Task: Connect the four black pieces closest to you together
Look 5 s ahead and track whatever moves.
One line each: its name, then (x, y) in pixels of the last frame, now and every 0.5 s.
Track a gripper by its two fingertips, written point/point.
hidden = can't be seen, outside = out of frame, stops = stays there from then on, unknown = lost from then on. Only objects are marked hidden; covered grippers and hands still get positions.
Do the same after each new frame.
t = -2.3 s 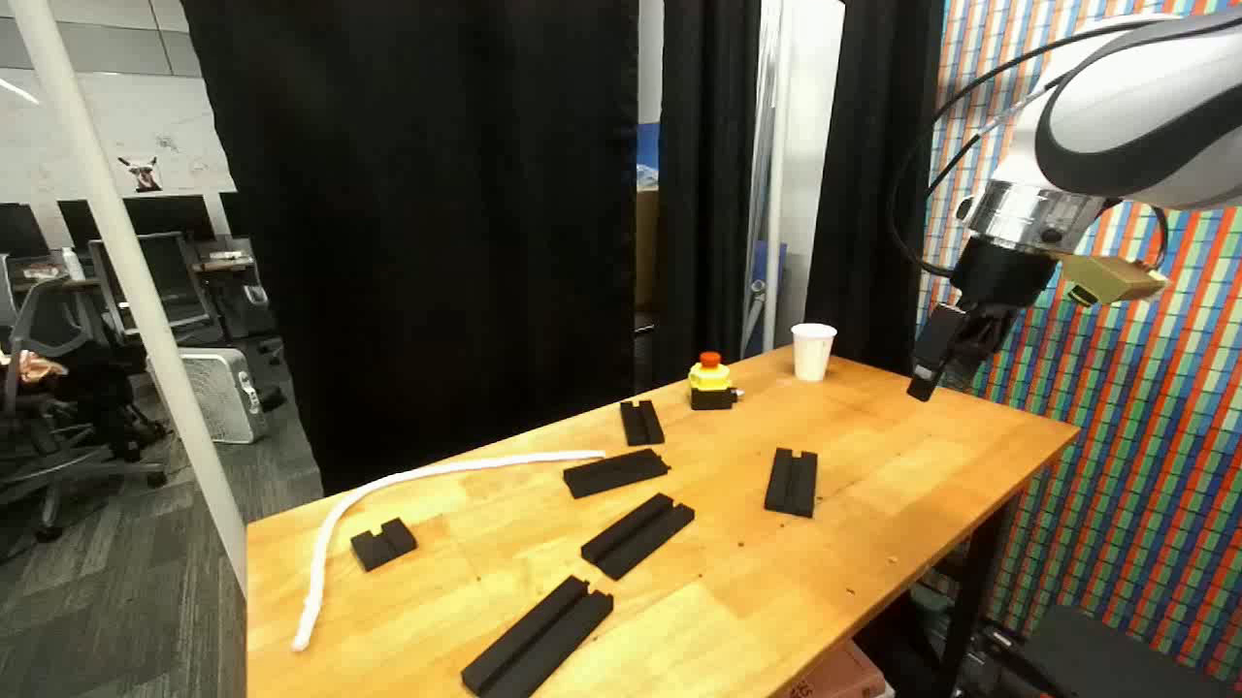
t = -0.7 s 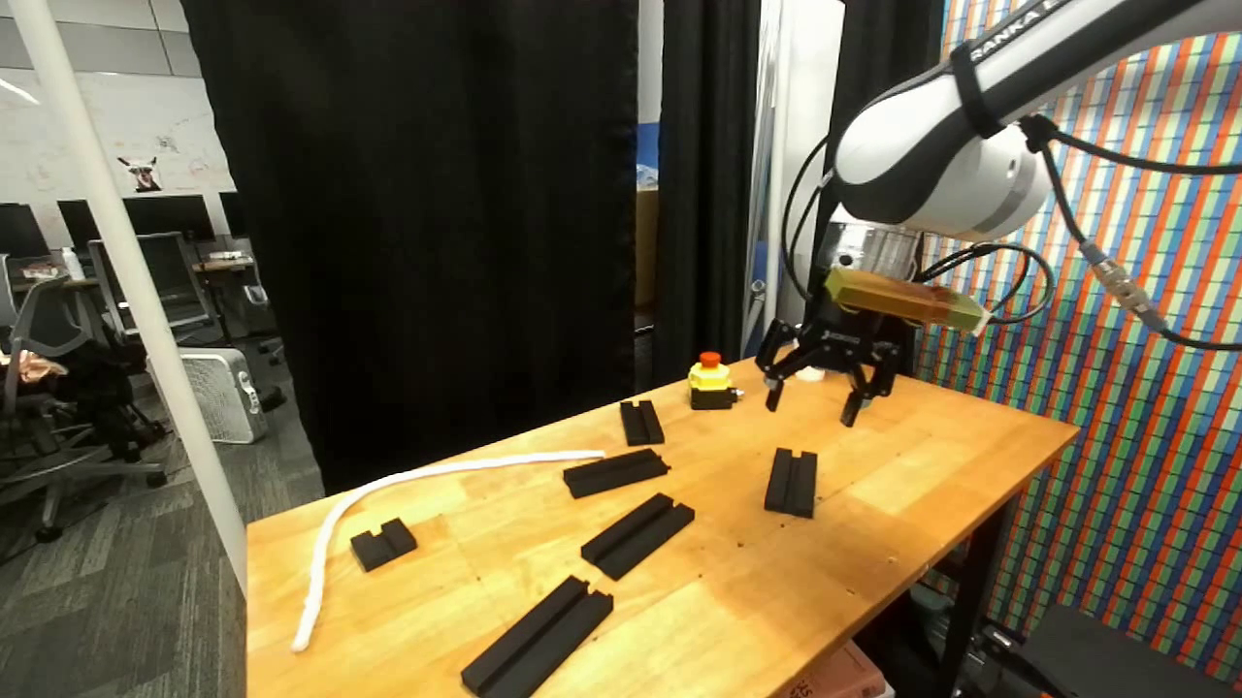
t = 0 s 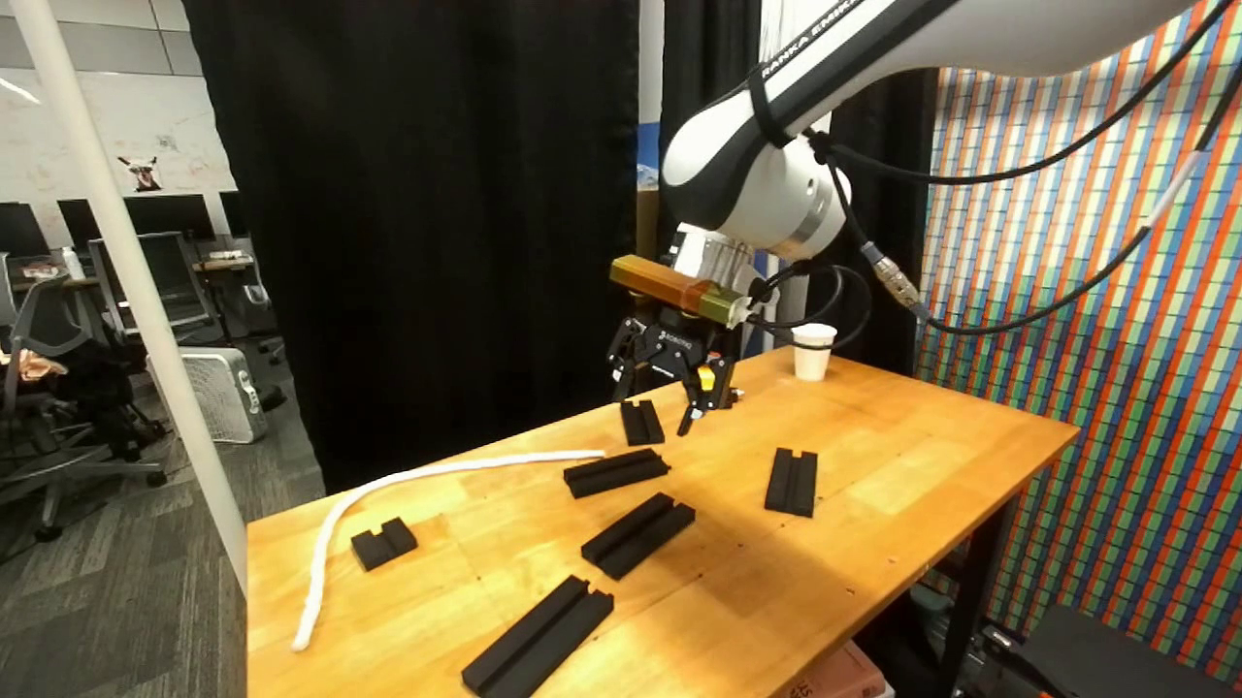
gripper: (682, 433)/(622, 403) (664, 469)/(613, 439) (659, 507)/(610, 477) (652, 529)/(603, 498) (665, 542)/(617, 512) (682, 540)/(633, 512) (692, 537)/(642, 511) (672, 530)/(623, 502) (668, 531)/(622, 501) (670, 535)/(623, 506) (663, 537)/(626, 513)

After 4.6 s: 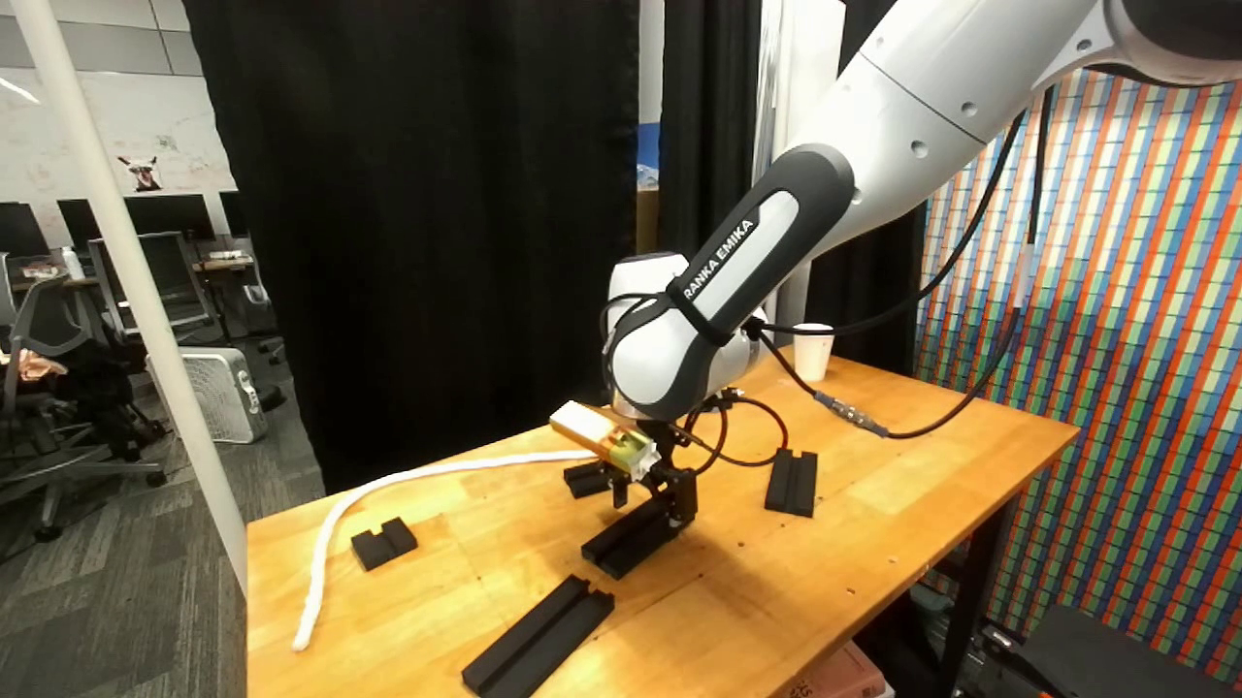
black grooved track piece: (639, 535) (637, 536) (637, 537) (642, 538) (638, 540) (633, 544) stops
gripper: (670, 535)/(623, 506) (660, 535)/(626, 513) (661, 538)/(626, 516) (671, 540)/(634, 518) (665, 547)/(625, 526) (664, 547)/(624, 526) (664, 547)/(624, 526) (654, 556)/(614, 534) stops

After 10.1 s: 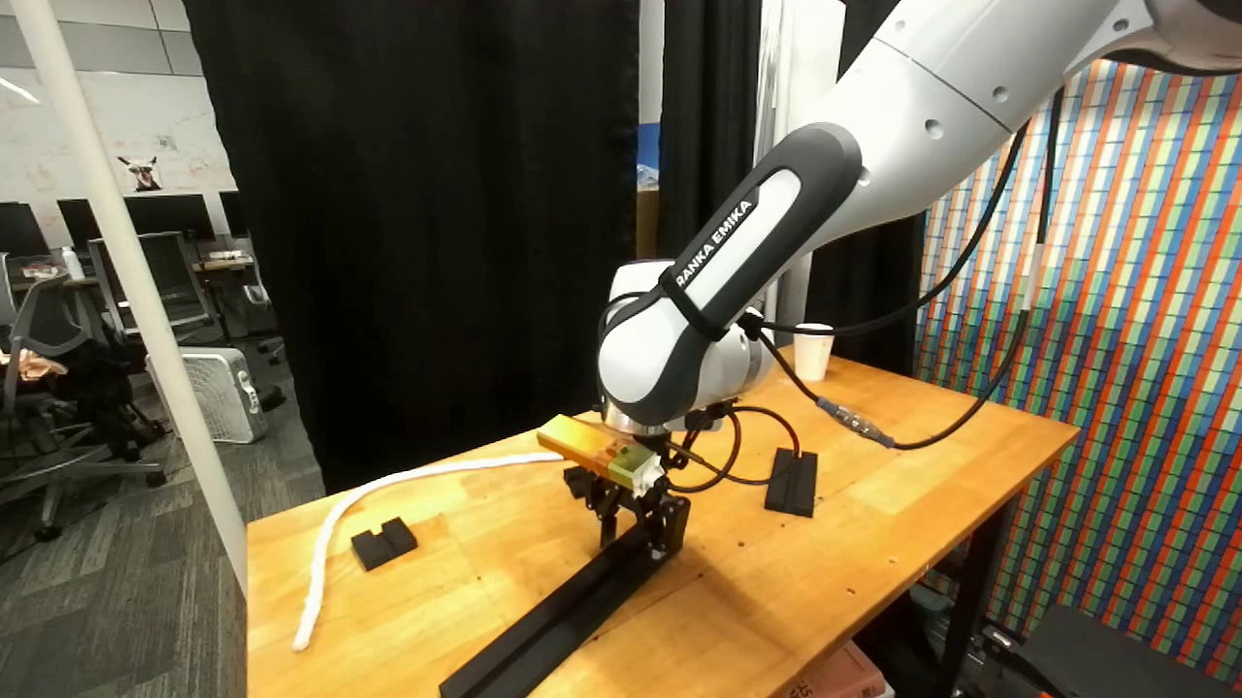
gripper: (650, 569)/(610, 546) (657, 575)/(609, 546) (667, 550)/(613, 520) (662, 407)/(614, 377) (653, 384)/(619, 356) (638, 424)/(609, 398) (642, 471)/(613, 445) stops

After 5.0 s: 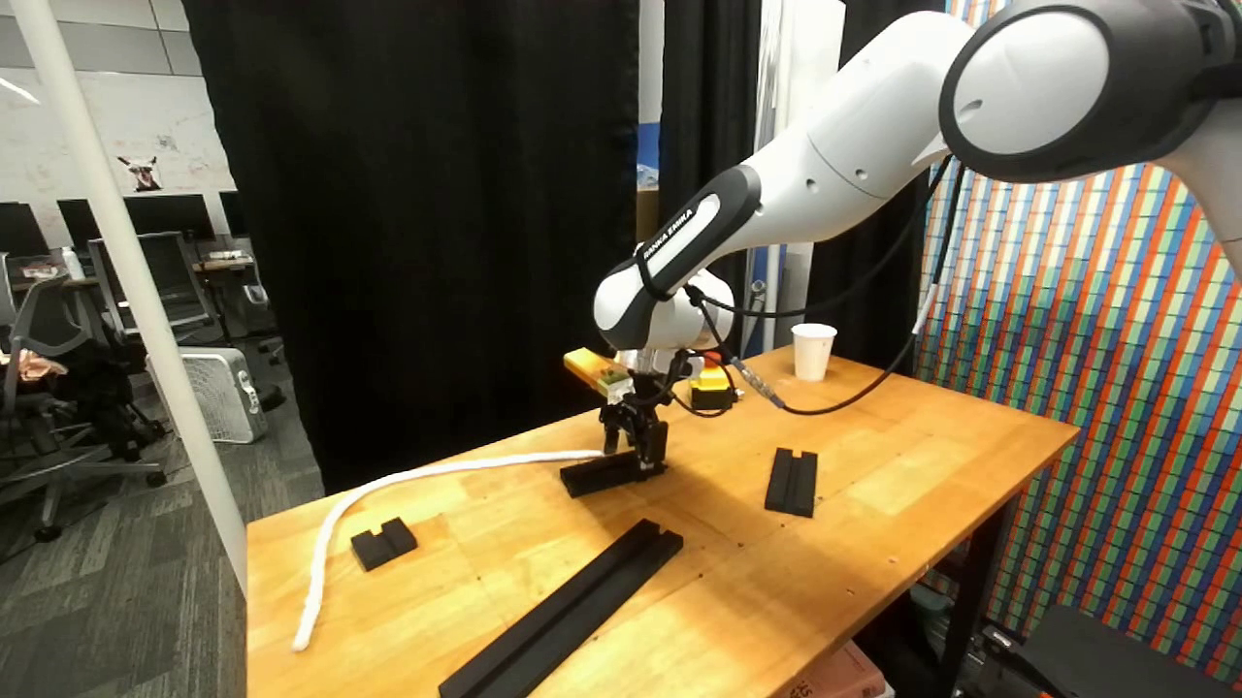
black grooved track piece: (611, 471) (611, 473) (611, 475) (623, 475) (658, 476) (677, 483) (696, 491) (704, 498) (698, 506) (692, 511) (688, 514)
gripper: (641, 480)/(612, 454) (643, 488)/(613, 462) (637, 482)/(614, 464) (645, 481)/(622, 464) (690, 481)/(662, 464) (735, 490)/(703, 475) (744, 496)/(708, 481) (735, 501)/(699, 484) (732, 512)/(694, 494) stops

